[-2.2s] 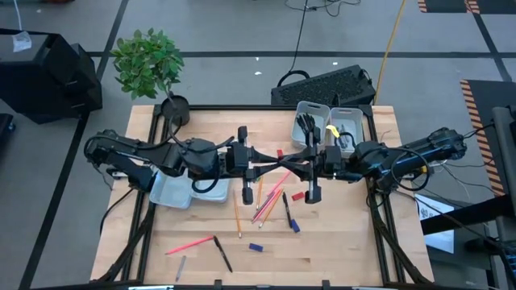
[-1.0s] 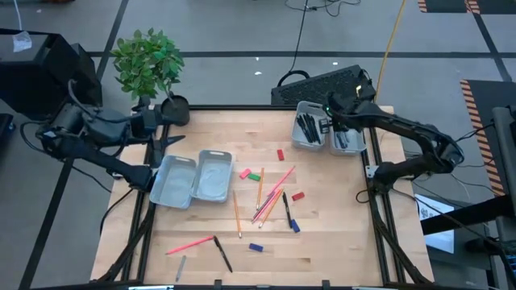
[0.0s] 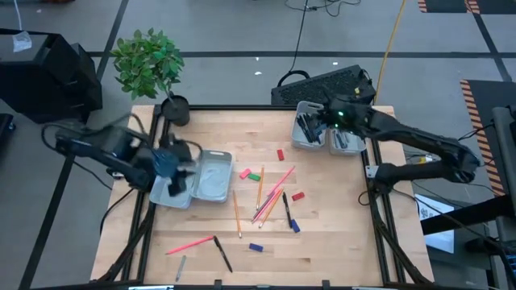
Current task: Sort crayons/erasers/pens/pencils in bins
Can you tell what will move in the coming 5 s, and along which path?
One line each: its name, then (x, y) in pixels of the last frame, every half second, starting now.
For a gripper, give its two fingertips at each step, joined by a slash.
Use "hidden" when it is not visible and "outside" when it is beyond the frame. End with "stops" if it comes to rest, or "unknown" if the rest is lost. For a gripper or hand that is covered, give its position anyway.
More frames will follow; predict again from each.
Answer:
gray pen: (181, 268) (181, 268) hidden hidden hidden hidden hidden (236, 237) (255, 224) (270, 210) (275, 202)
robot's left gripper: (193, 161)/(196, 173) (184, 237)/(192, 245) (171, 270)/(182, 276) (174, 266)/(184, 271) (178, 268)/(186, 270) (186, 266)/(188, 266) (188, 262)/(189, 263) (213, 245)/(214, 246) (263, 229)/(264, 231) (278, 207)/(278, 209) (279, 203)/(280, 205)
robot's right gripper: (313, 115)/(318, 112) (302, 124)/(305, 119) (301, 171)/(300, 164) (299, 196)/(298, 190) (300, 200)/(299, 193) (300, 200)/(299, 193) (301, 203)/(300, 196) (299, 221)/(298, 214) (284, 229)/(282, 220) (281, 212)/(281, 202) (274, 205)/(274, 195)

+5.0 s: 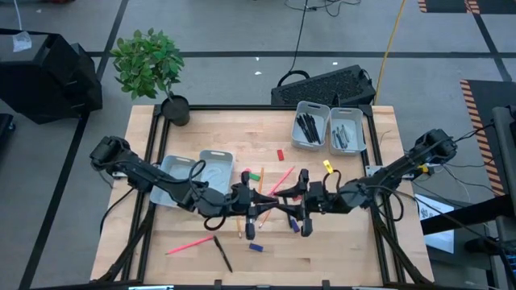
gray pen: (275, 202) (277, 201) (281, 196) (308, 160) hidden hidden (344, 139) (344, 139) hidden hidden hidden
robot's left gripper: (279, 203)/(280, 205) (280, 200)/(280, 203) (278, 198)/(280, 209) (243, 185)/(244, 199) (247, 176)/(249, 187) (249, 169)/(253, 179) (243, 163)/(246, 172) (238, 161)/(243, 170) (265, 159)/(271, 166) (279, 150)/(287, 154) (278, 148)/(286, 150)
robot's right gripper: (274, 205)/(274, 195) (274, 200)/(274, 198) (279, 194)/(279, 193) (309, 146)/(310, 145) (333, 123)/(334, 123) (347, 129)/(348, 128) (340, 133)/(341, 133) (331, 135)/(337, 133) (307, 137)/(310, 134) (302, 145)/(305, 140) (303, 148)/(306, 144)

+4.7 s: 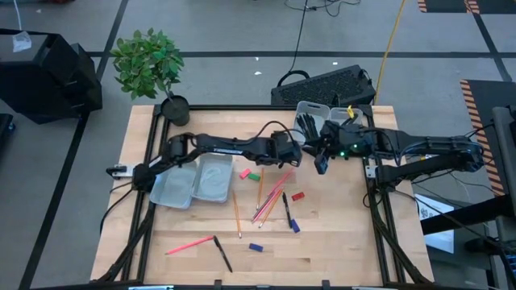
robot's left gripper: (280, 148)/(288, 151) (274, 151)/(283, 152) (265, 154)/(274, 157) (270, 155)/(273, 156) (266, 154)/(269, 156) (230, 164)/(234, 166) (205, 174)/(208, 175) (209, 177)/(212, 178) (203, 175)/(212, 180) (244, 157)/(250, 164) (246, 166)/(250, 174)
robot's right gripper: (302, 148)/(305, 143) (305, 148)/(307, 143) (306, 148)/(308, 143) (306, 148)/(308, 143) (312, 151)/(314, 146) (317, 154)/(320, 149) (314, 152)/(316, 147) (309, 147)/(311, 143) stops

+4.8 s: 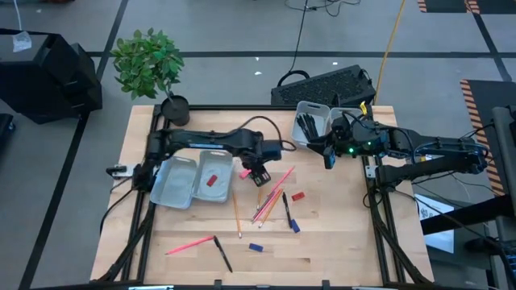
robot's left gripper: (251, 163)/(256, 171) (241, 169)/(245, 177) (243, 172)/(246, 177) (245, 170)/(246, 173) (246, 166)/(249, 171) (244, 166)/(249, 172) (247, 171)/(249, 172) (244, 165)/(246, 167) (213, 175)/(216, 178) (210, 181)/(212, 182) (214, 177)/(220, 181)
robot's right gripper: (307, 145)/(309, 141) (308, 140)/(311, 137) (309, 142)/(312, 139) (308, 147)/(311, 143) (308, 147)/(311, 144) (308, 149)/(311, 146) (308, 152)/(310, 149) (302, 153)/(304, 150) (297, 145)/(298, 141) stops

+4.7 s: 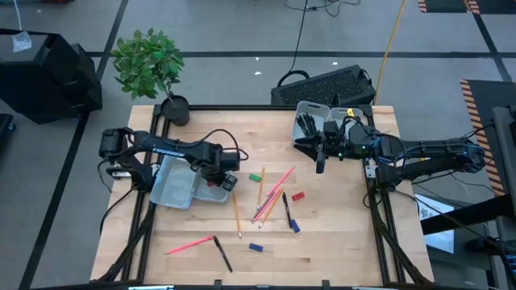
robot's left gripper: (216, 181)/(219, 182) (213, 180)/(221, 184) (248, 168)/(254, 175) (256, 175)/(260, 185) (255, 167)/(254, 176) (256, 175)/(254, 184) (256, 178)/(255, 182) (255, 177)/(255, 179) (242, 175)/(242, 178) (214, 169)/(215, 172) (215, 170)/(217, 173)
robot's right gripper: (294, 145)/(295, 141) (294, 145)/(295, 141) (294, 149)/(295, 144) (298, 149)/(299, 144) (298, 149)/(299, 144) (298, 147)/(299, 142) (298, 148)/(299, 143) (299, 152)/(301, 147) (299, 152)/(300, 146) (285, 171)/(285, 165) (290, 190)/(289, 180)

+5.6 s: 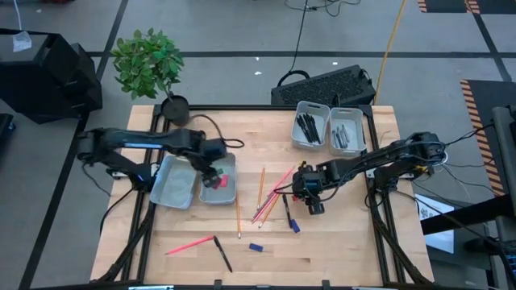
red eraser: (298, 196) (298, 196) (298, 197) (298, 198) (298, 198) (298, 198) (298, 196) (287, 181) (281, 166) (280, 164) (270, 165)
robot's left gripper: (206, 166)/(211, 176) (209, 155)/(214, 162) (214, 153)/(219, 160) (229, 149)/(231, 157) (233, 143)/(236, 150) (240, 157)/(245, 162) (248, 164)/(254, 169) (264, 171)/(273, 175) (275, 165)/(279, 167) (277, 162)/(279, 162) (276, 163)/(277, 163)
robot's right gripper: (302, 201)/(300, 192) (303, 199)/(301, 191) (302, 200)/(299, 192) (302, 201)/(300, 196) (301, 200)/(299, 197) (300, 198)/(299, 195) (301, 197)/(300, 194) (292, 182)/(291, 179) (281, 166)/(281, 162) (280, 165)/(280, 162) (279, 169)/(280, 160)

